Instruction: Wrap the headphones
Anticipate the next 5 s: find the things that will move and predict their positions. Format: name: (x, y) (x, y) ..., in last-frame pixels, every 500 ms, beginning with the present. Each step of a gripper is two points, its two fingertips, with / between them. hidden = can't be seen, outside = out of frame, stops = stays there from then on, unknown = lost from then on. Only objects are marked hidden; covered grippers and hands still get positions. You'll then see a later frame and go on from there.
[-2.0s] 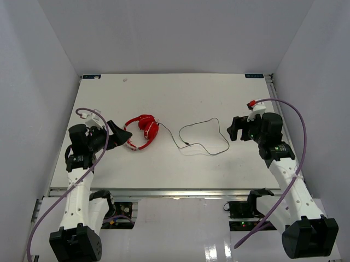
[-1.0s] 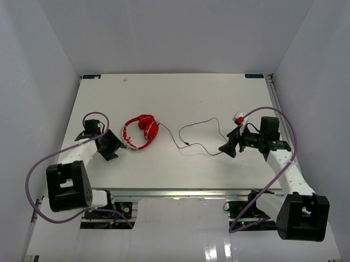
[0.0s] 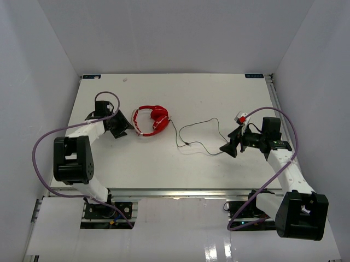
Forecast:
red headphones: (151, 120) (150, 122) (150, 122) (154, 125) (156, 122) (157, 113) (158, 101) (143, 69) (165, 90) (178, 117) (187, 127)
black headphone cable: (199, 136) (199, 136) (199, 136) (200, 138) (201, 137) (201, 135) (195, 127) (184, 111) (195, 125) (201, 129) (201, 126)
robot's left gripper: (127, 134)/(133, 128) (121, 131)/(129, 126) (133, 127)/(141, 124) (135, 126)/(135, 126) (137, 119)/(137, 119) (138, 119)/(138, 119) (142, 110)/(142, 110) (133, 88)/(133, 88) (144, 89)/(144, 89) (159, 118)/(159, 118) (170, 124)/(170, 124)
robot's right gripper: (220, 147)/(227, 136) (220, 148)/(227, 136) (221, 147)/(228, 136) (220, 151)/(226, 139) (194, 139)/(200, 124) (184, 129)/(187, 115) (175, 137)/(175, 123) (177, 150)/(177, 149) (197, 128)/(197, 128) (208, 106)/(208, 106) (207, 103)/(207, 103)

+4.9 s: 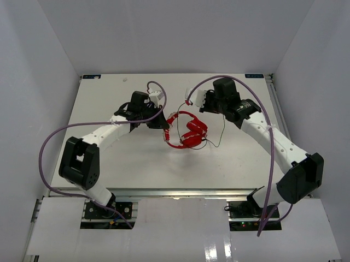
red headphones: (186, 130) (189, 118) (188, 90) (175, 69) (167, 68) (167, 95) (180, 121) (189, 127) (193, 128) (193, 122) (193, 112)
black headphone cable: (201, 126) (201, 126) (197, 111) (185, 98) (179, 91) (188, 101) (197, 118) (200, 122) (199, 124) (197, 120) (196, 110)
robot's left gripper: (168, 126)/(168, 126) (171, 114)/(171, 114) (166, 90)/(166, 90) (152, 77)/(152, 77) (144, 69)/(144, 69) (145, 107)/(145, 107) (163, 117)/(163, 117) (172, 127)/(172, 127) (178, 124)/(178, 124) (179, 121)/(179, 121) (177, 105)/(177, 105)
robot's right gripper: (207, 101)/(207, 101) (201, 114)/(201, 113) (183, 128)/(181, 122) (185, 141)/(183, 136) (176, 130)/(176, 130) (203, 101)/(203, 101) (195, 100)/(195, 100) (203, 98)/(203, 97) (197, 107)/(198, 103) (195, 114)/(198, 104) (190, 125)/(193, 112)

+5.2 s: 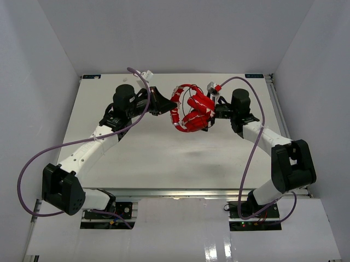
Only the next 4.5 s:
red headphones: (193, 109) (192, 103) (189, 95) (172, 89) (171, 120) (180, 140) (183, 143) (184, 144) stops
black headphone cable: (196, 106) (195, 102) (193, 98) (183, 95) (181, 120) (184, 139) (186, 142) (187, 143) (189, 146) (190, 146)
robot's left gripper: (176, 104)/(176, 104) (177, 100)/(177, 100) (173, 95)/(173, 95) (154, 98)/(154, 98) (152, 126)/(152, 126) (161, 144)/(161, 144) (164, 144)/(164, 144) (167, 145)/(167, 145) (166, 146)/(168, 145) (160, 139)/(173, 138)
robot's right gripper: (188, 124)/(191, 112) (182, 128)/(184, 115) (177, 126)/(177, 125) (187, 131)/(187, 131) (198, 136)/(198, 136) (194, 141)/(194, 140) (187, 138)/(186, 138) (181, 142)/(180, 138) (186, 139)/(185, 123) (185, 126)/(190, 108)

